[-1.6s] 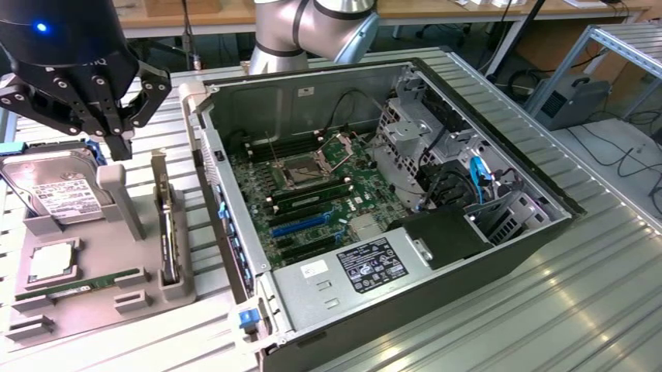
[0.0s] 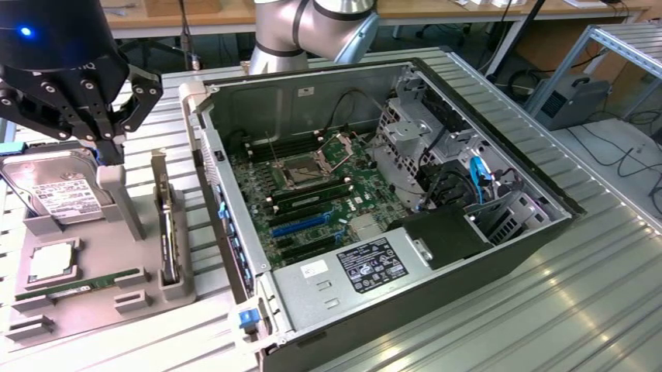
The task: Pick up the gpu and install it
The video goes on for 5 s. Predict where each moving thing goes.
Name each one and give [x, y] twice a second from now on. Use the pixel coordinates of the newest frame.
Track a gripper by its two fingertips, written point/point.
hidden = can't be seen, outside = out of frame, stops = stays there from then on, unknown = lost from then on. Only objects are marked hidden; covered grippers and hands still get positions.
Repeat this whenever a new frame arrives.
gripper: [117, 161]/[117, 161] [115, 163]/[114, 163] [113, 164]/[112, 164] [110, 165]/[110, 165] [108, 167]/[107, 167] [106, 168]/[105, 168] [103, 170]/[103, 170] [100, 172]/[100, 172] [97, 177]/[96, 177] [97, 181]/[97, 181] [98, 183]/[97, 183]

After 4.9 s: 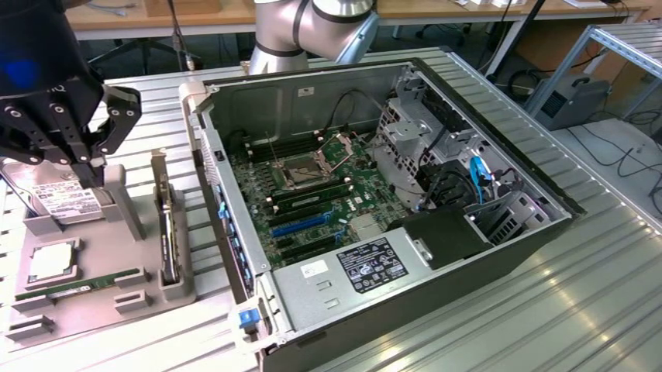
gripper: [98, 183]/[97, 183] [98, 183]/[97, 183] [98, 183]/[97, 183] [98, 183]/[97, 184] [107, 182]/[88, 185] [116, 180]/[78, 186] [116, 181]/[79, 188] stops

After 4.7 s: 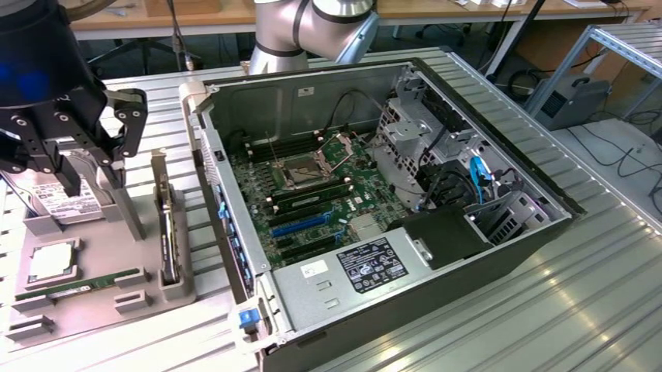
gripper: [118, 185]/[81, 191] [119, 186]/[82, 192] [119, 187]/[82, 193] [121, 191]/[85, 198] [124, 196]/[88, 203] [125, 199]/[90, 205] [126, 201]/[92, 208] [127, 202]/[92, 208] [128, 202]/[94, 209] stops

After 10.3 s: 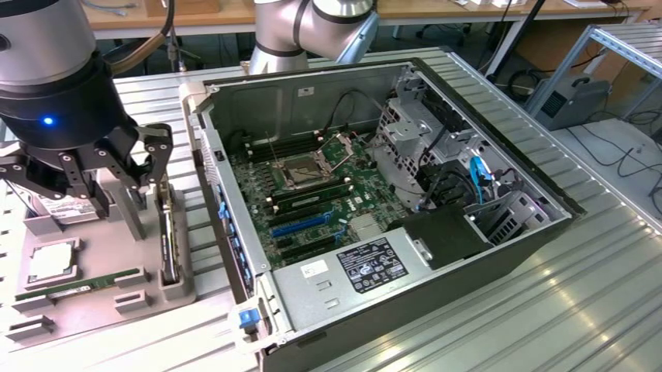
gripper: [142, 206]/[109, 212] [143, 206]/[111, 213] [145, 207]/[112, 213] [146, 208]/[113, 214] [148, 208]/[115, 214] [150, 208]/[118, 214] [152, 208]/[120, 215] [153, 209]/[122, 215] [155, 209]/[124, 215] [157, 208]/[125, 214] [159, 206]/[128, 212]

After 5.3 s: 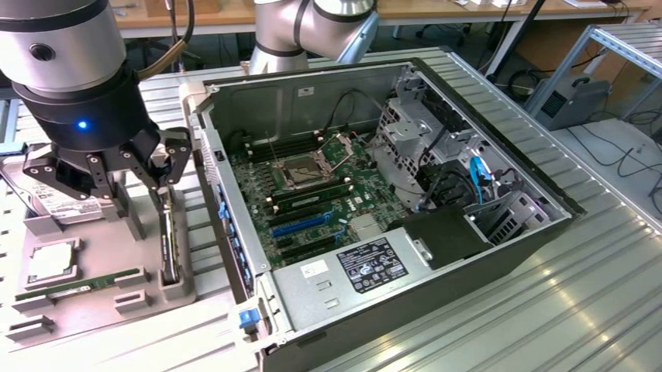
gripper: [160, 206]/[129, 212] [162, 207]/[131, 213] [164, 208]/[133, 214] [165, 208]/[134, 214] [165, 209]/[135, 215] [166, 210]/[136, 216] [167, 211]/[136, 217] stops

